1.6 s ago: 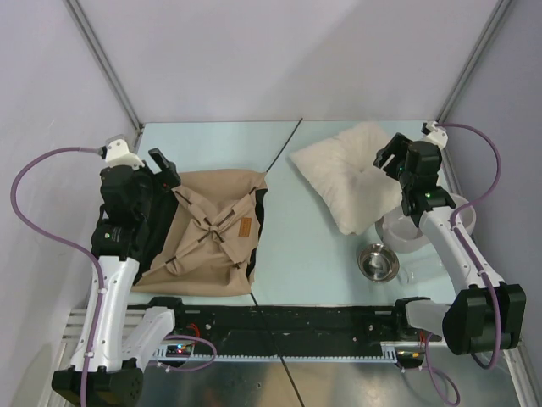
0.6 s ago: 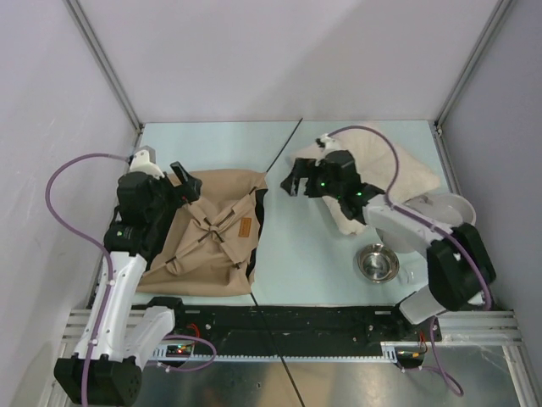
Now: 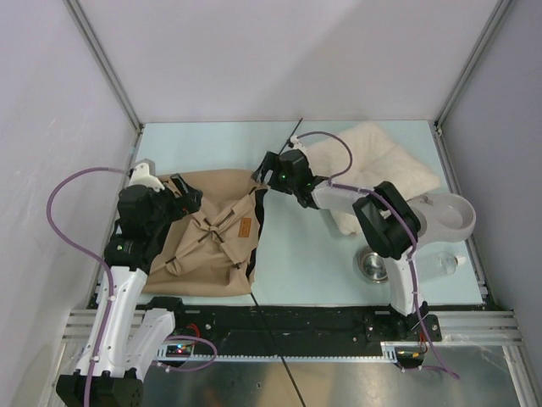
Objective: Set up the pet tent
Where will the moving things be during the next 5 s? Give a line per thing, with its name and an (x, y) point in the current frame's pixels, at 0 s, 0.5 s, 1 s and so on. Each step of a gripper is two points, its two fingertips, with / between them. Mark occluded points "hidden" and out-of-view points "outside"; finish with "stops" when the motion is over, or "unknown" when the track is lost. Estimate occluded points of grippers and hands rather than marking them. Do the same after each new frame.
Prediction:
tan fabric pet tent with black poles: (206, 232) (207, 233) (212, 229) (232, 207) (239, 193) (238, 193) stops
robot's left gripper: (174, 201)/(199, 192) (172, 205)/(198, 195) (171, 205)/(198, 195) (173, 205)/(199, 196) (175, 205)/(201, 196) (175, 206)/(202, 197) (172, 203)/(199, 194) (181, 204)/(207, 196) (210, 227)/(232, 220) (208, 231)/(228, 224) (211, 239)/(231, 233)
robot's right gripper: (253, 177)/(273, 183) (250, 184)/(250, 184) (256, 169)/(256, 169) (296, 156)/(296, 157) (302, 152)/(302, 153) (294, 151)/(303, 169) (301, 153)/(321, 171) (276, 243)/(301, 235) (270, 312)/(286, 295) (262, 329)/(275, 315) (265, 321)/(265, 321)

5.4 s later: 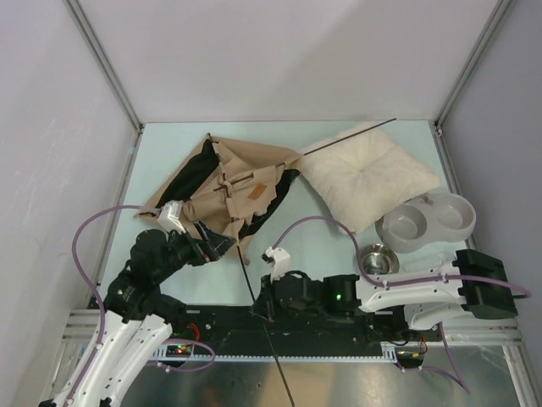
tan fabric pet tent with black poles: (223, 187) (220, 183) (220, 181) (221, 179) (221, 177) (221, 176) (221, 174) (220, 171) (221, 166) (224, 157) (224, 157)
robot's left gripper: (215, 243)/(234, 239) (228, 246)/(244, 243) (246, 256)/(248, 256) (248, 254)/(248, 254) (248, 248)/(248, 248) (247, 245)/(247, 245) (246, 244)/(249, 242) (234, 240)/(254, 236) (214, 231)/(231, 230) (223, 245)/(245, 244) (223, 226)/(248, 229)
robot's right gripper: (253, 308)/(253, 308) (253, 297)/(253, 297) (243, 297)/(243, 297) (230, 309)/(246, 301) (241, 348)/(250, 341) (259, 352)/(266, 346) (261, 349)/(261, 349) (260, 339)/(260, 339) (262, 314)/(262, 314) (262, 282)/(262, 282) (258, 279)/(258, 279)

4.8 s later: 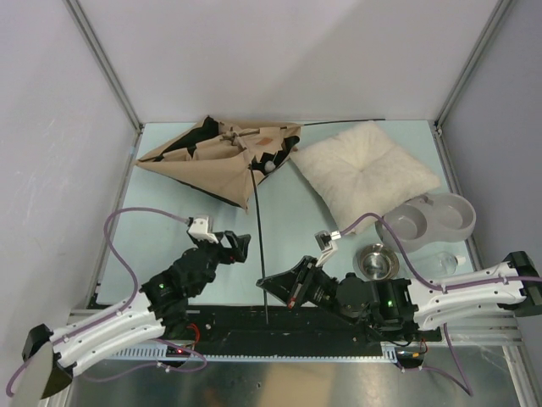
robot's left gripper: (224, 232)/(248, 235) (228, 219)/(249, 221) (235, 213)/(254, 215) (243, 212)/(247, 212) (242, 211)/(249, 211) (246, 211)/(246, 211) (246, 208)/(246, 208) (245, 220)/(245, 220) (243, 223)/(243, 223) (242, 228)/(242, 228) (242, 232)/(242, 232)
robot's right gripper: (259, 280)/(259, 280) (258, 280)/(258, 280) (258, 279)/(258, 279) (257, 280)/(257, 280) (256, 280)/(256, 280) (256, 280)/(256, 280) (256, 279)/(256, 279) (251, 280)/(251, 280) (240, 269)/(240, 269) (237, 255)/(237, 255) (237, 243)/(237, 243)

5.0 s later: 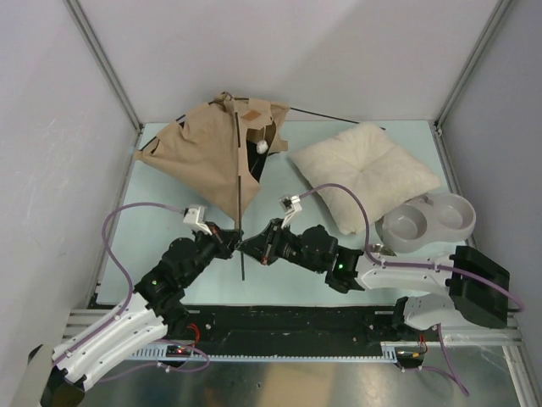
tan fabric pet tent with black poles: (220, 148) (223, 130) (225, 119) (225, 123) (225, 125) (225, 125) (225, 127) (224, 129) (223, 130) (220, 137) (217, 143)
robot's left gripper: (242, 232)/(242, 232) (251, 260)/(251, 260) (242, 260)/(247, 260) (224, 209)/(247, 211) (221, 185)/(246, 188) (232, 173)/(251, 176) (238, 171)/(244, 172) (245, 172)/(245, 172) (243, 181)/(243, 181) (236, 203)/(236, 203) (238, 217)/(238, 217)
robot's right gripper: (237, 243)/(237, 243) (236, 214)/(236, 214) (236, 209)/(236, 209) (241, 210)/(241, 210) (239, 214)/(239, 214) (239, 212)/(239, 212) (239, 212)/(239, 212) (239, 212)/(239, 212) (240, 214)/(240, 214) (234, 227)/(234, 227) (230, 231)/(230, 231)

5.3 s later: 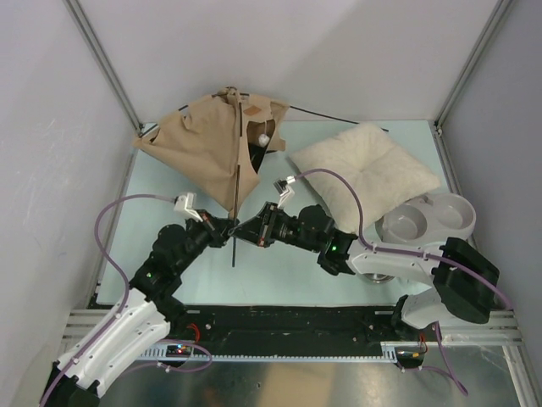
robot's left gripper: (238, 221)/(238, 221) (236, 227)/(236, 227) (235, 230)/(235, 230) (235, 234)/(235, 234) (235, 234)/(235, 234) (235, 239)/(235, 239) (235, 242)/(235, 242) (234, 245)/(234, 245) (236, 244)/(236, 244) stops
robot's right gripper: (231, 229)/(231, 229) (227, 225)/(227, 225) (223, 215)/(223, 215) (221, 210)/(221, 210) (220, 212)/(220, 212) (220, 219)/(222, 218) (218, 226)/(222, 225) (219, 234)/(219, 234) (224, 231)/(224, 231) (230, 225)/(230, 225) (224, 222)/(224, 222)

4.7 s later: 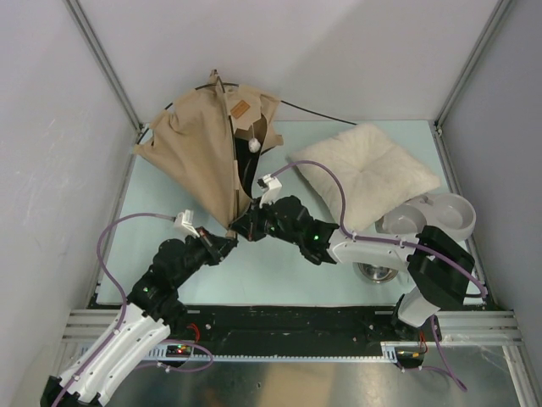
robot's right gripper: (231, 223)/(231, 223) (220, 223)/(220, 223) (216, 217)/(216, 217) (218, 210)/(218, 210) (219, 206)/(219, 206) (216, 203)/(216, 203) (217, 203)/(217, 203) (218, 201)/(218, 201) (219, 201)/(219, 201) (220, 202)/(220, 202) (223, 202)/(223, 202)

